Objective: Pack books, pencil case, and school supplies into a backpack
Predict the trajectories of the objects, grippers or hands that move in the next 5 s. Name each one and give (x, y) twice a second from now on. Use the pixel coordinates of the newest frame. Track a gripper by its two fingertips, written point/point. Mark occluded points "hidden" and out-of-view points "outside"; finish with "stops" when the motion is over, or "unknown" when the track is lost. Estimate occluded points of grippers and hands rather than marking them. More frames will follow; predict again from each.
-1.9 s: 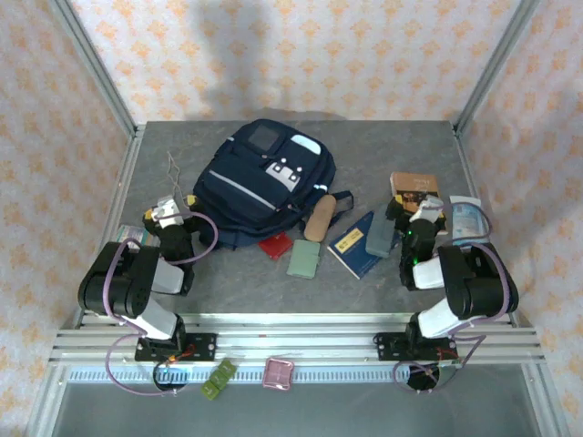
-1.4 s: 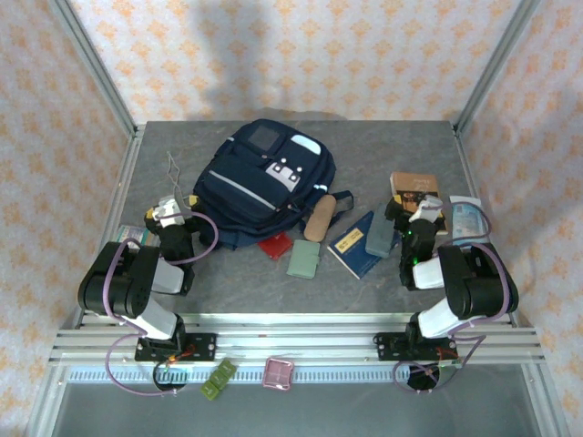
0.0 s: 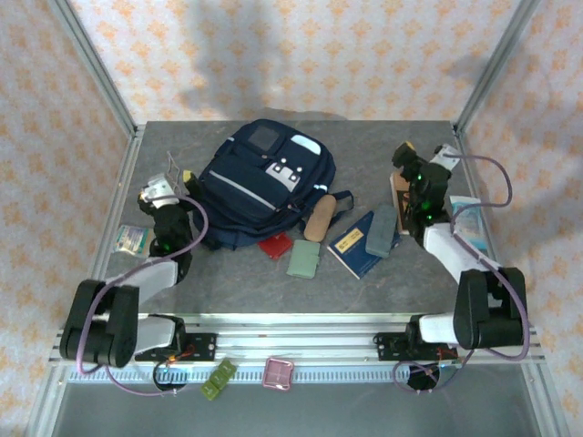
navy blue backpack: (264, 183) (264, 183) (275, 175) (285, 167) (296, 159) (290, 163) (287, 164) (286, 165) (284, 165) stops
robot's left gripper: (157, 178)/(191, 168) (231, 192)/(240, 188) (253, 221)/(262, 218) (255, 215)/(255, 215) (254, 174)/(256, 173) (279, 203)/(288, 205) (303, 206)/(313, 208) (312, 193)/(323, 196) (298, 203)/(311, 204) (309, 187)/(320, 190) (305, 192)/(308, 193)
robot's right gripper: (399, 147)/(429, 156) (331, 163)/(343, 167) (313, 179)/(322, 182) (318, 163)/(318, 163) (333, 156)/(333, 156) (332, 158)/(332, 158) (331, 157)/(331, 157) (328, 156)/(328, 156) (326, 157)/(326, 157) stops

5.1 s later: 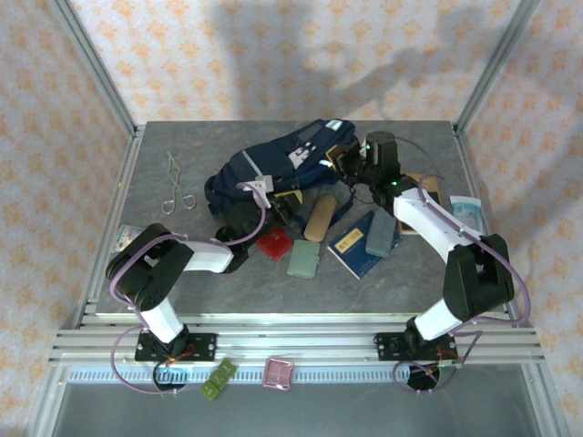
robot's left gripper: (302, 192)/(307, 193) (304, 195)/(304, 195) (289, 201)/(290, 201) (302, 204)/(312, 206) (283, 192)/(295, 193) (294, 187)/(304, 190) (303, 188)/(307, 190) (298, 190)/(298, 190) (296, 194)/(296, 194) (291, 197)/(297, 199) (292, 199)/(299, 201)

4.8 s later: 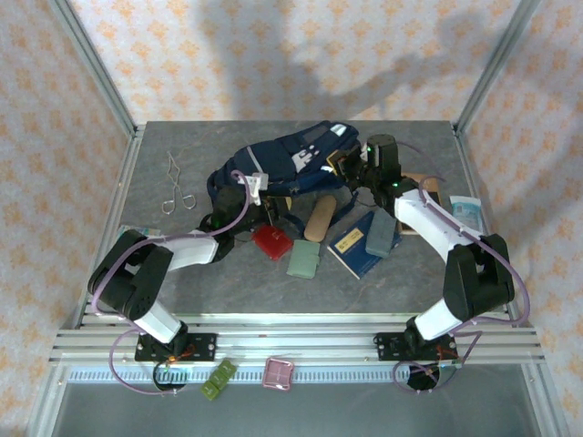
navy blue backpack: (283, 165) (283, 164) (282, 164) (282, 164) (283, 164) (283, 164) (283, 164) (287, 164) (289, 164) (290, 170) (292, 175)
robot's left gripper: (293, 199)/(296, 200) (295, 196)/(304, 199) (300, 192)/(300, 192) (296, 190)/(303, 193) (302, 191)/(313, 194) (298, 193)/(301, 194) (300, 195)/(300, 195) (282, 200)/(282, 200) (260, 208)/(260, 208) (283, 213)/(283, 213) (299, 200)/(300, 200)
robot's right gripper: (323, 161)/(323, 161) (323, 160)/(323, 160) (322, 160)/(322, 160) (321, 159)/(321, 159) (321, 158)/(321, 158) (319, 157)/(319, 157) (319, 157)/(319, 157) (332, 159)/(332, 159) (339, 165)/(339, 165) (340, 173)/(351, 183) (305, 200)/(315, 213)

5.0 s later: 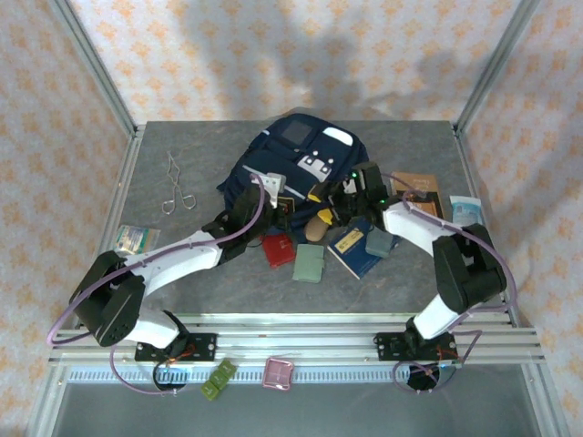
robot's left gripper: (299, 200)/(300, 200) (280, 216)/(288, 217) (277, 219)/(287, 220) (275, 223)/(289, 224) (285, 212)/(300, 213) (288, 210)/(288, 210) (271, 207)/(272, 207) (259, 208)/(259, 208) (260, 217)/(267, 217) (258, 205)/(275, 204) (258, 200)/(273, 201)
robot's right gripper: (305, 200)/(315, 213) (306, 201)/(317, 211) (304, 205)/(312, 217) (306, 205)/(306, 205) (303, 198)/(303, 198) (301, 196)/(301, 196) (301, 194)/(301, 194) (307, 193)/(307, 193) stops

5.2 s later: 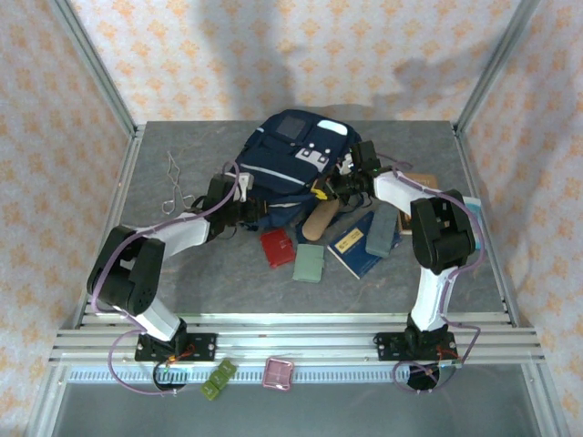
navy blue backpack: (290, 168) (290, 168) (289, 168) (284, 168) (276, 168) (270, 168) stops
robot's left gripper: (265, 202)/(271, 203) (263, 203)/(269, 204) (264, 209)/(265, 209) (257, 197)/(257, 197) (282, 210)/(282, 210) (294, 209)/(295, 209) (302, 208)/(302, 208) (301, 218)/(306, 218) (299, 218)/(300, 218) (289, 215)/(289, 215) (287, 217)/(288, 217)
robot's right gripper: (308, 192)/(308, 192) (308, 191)/(308, 191) (307, 191)/(307, 191) (307, 190)/(307, 190) (307, 191)/(308, 191) (310, 181)/(320, 189) (297, 209)/(305, 214) (297, 212)/(301, 214) (297, 212)/(300, 214) (294, 205)/(301, 211) (290, 192)/(299, 200)

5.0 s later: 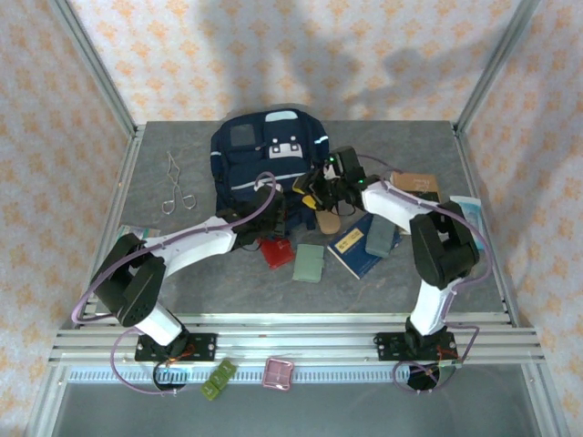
tan glasses case: (326, 211) (327, 210) (331, 209) (332, 209) (333, 209) (334, 208) (335, 206) stops
robot's left gripper: (287, 217)/(288, 217) (288, 219)/(289, 219) (268, 224)/(268, 224) (233, 220)/(233, 220) (244, 220)/(254, 219) (272, 229)/(280, 229) (277, 221)/(286, 221) (259, 198)/(271, 197) (262, 202)/(276, 200) (277, 198)/(285, 197) (280, 198)/(289, 198)
robot's right gripper: (290, 192)/(299, 200) (285, 201)/(291, 206) (289, 207)/(291, 208) (291, 207)/(293, 210) (286, 195)/(300, 201) (288, 208)/(303, 218) (300, 213)/(301, 213) (304, 200)/(304, 200) (302, 177)/(302, 177) stops

